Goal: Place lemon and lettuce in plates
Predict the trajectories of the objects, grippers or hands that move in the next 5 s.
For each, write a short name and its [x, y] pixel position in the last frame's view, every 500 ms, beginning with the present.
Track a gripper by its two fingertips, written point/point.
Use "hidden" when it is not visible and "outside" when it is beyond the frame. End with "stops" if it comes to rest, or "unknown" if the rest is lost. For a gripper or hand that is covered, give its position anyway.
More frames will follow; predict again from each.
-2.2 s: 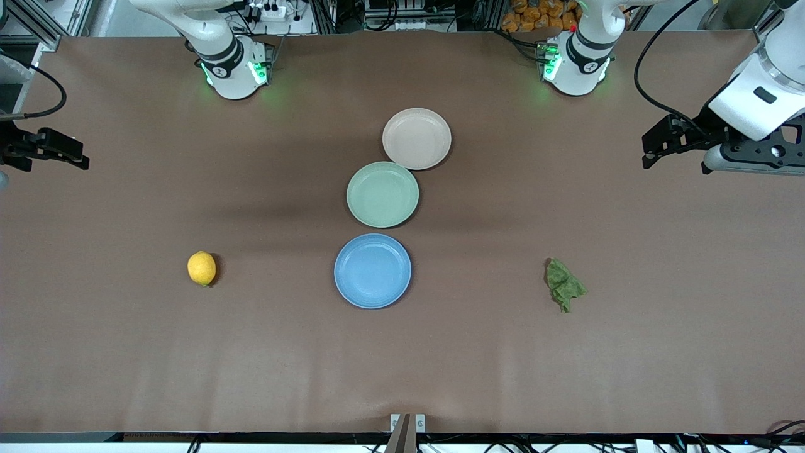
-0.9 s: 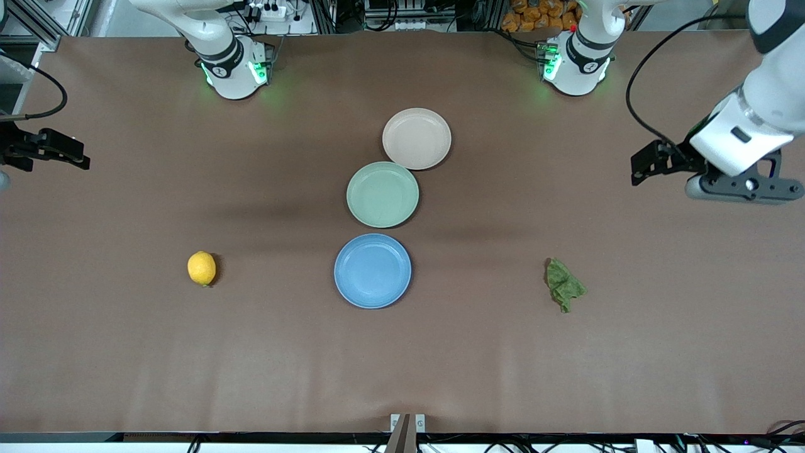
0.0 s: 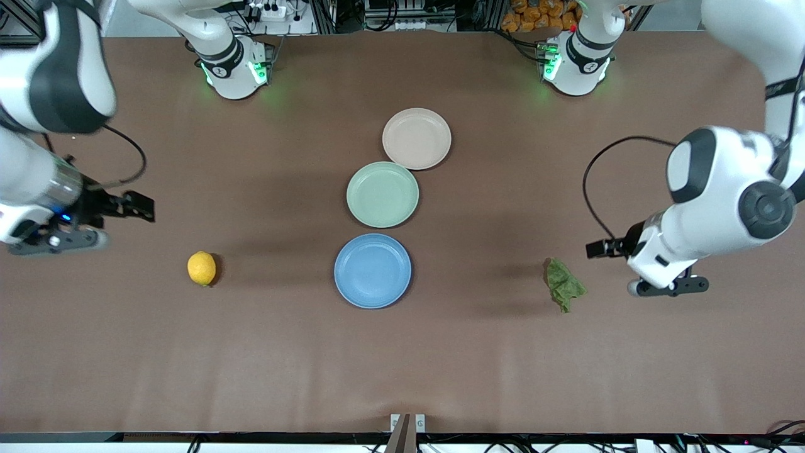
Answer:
yellow lemon: [201, 268] [201, 268] [202, 268] [204, 269] [216, 270] [255, 275] [328, 266] [368, 268] [371, 274] [369, 273] [367, 268]
green lettuce leaf: [563, 283] [563, 283] [563, 283] [563, 283] [563, 283] [563, 283] [562, 289] [559, 283] [544, 265] [515, 240] [479, 210]
robot's left gripper: [591, 254]/[630, 251] [571, 286]/[603, 275] [565, 296]/[594, 281] [554, 291]/[584, 277] [548, 293]/[577, 278] [547, 292]/[572, 279] [553, 288]/[557, 286] [550, 283]/[552, 282] [544, 262]/[546, 261] [509, 236]/[511, 235] [472, 204]/[474, 203]
robot's right gripper: [104, 223]/[150, 217] [149, 245]/[188, 241] [175, 261]/[210, 257] [190, 270]/[221, 266] [202, 271]/[223, 268] [246, 274]/[268, 272] [322, 264]/[344, 264] [366, 269]/[386, 270] [362, 275]/[386, 277] [347, 266]/[380, 270] [318, 254]/[353, 257]

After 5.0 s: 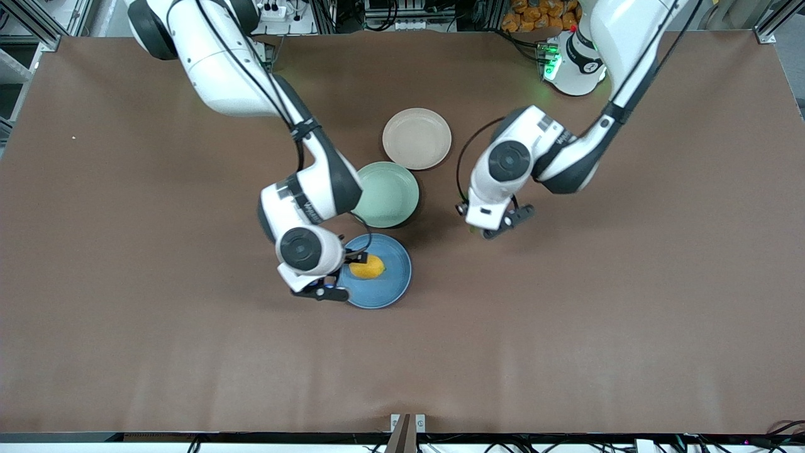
green lettuce leaf: [481, 214] [452, 173] [419, 136] [419, 136] [421, 142] hidden [421, 142] stops
robot's left gripper: [475, 207]/[476, 206] [446, 160]/[448, 159] [418, 133]/[419, 132] [416, 129]/[417, 128] [402, 141]/[423, 131] [408, 185]/[438, 167] [450, 220]/[480, 199] [505, 235]/[538, 215] [526, 213]/[563, 201] [557, 194]/[597, 188] [617, 195]/[664, 191]
robot's right gripper: [321, 253]/[356, 257] [262, 272]/[299, 269] [159, 286]/[198, 280] [77, 268]/[118, 263] [30, 212]/[77, 208] [41, 164]/[92, 165] [49, 174]/[102, 175] [30, 175]/[82, 178] [33, 179]/[85, 181] [36, 180]/[88, 182] [40, 181]/[92, 183]

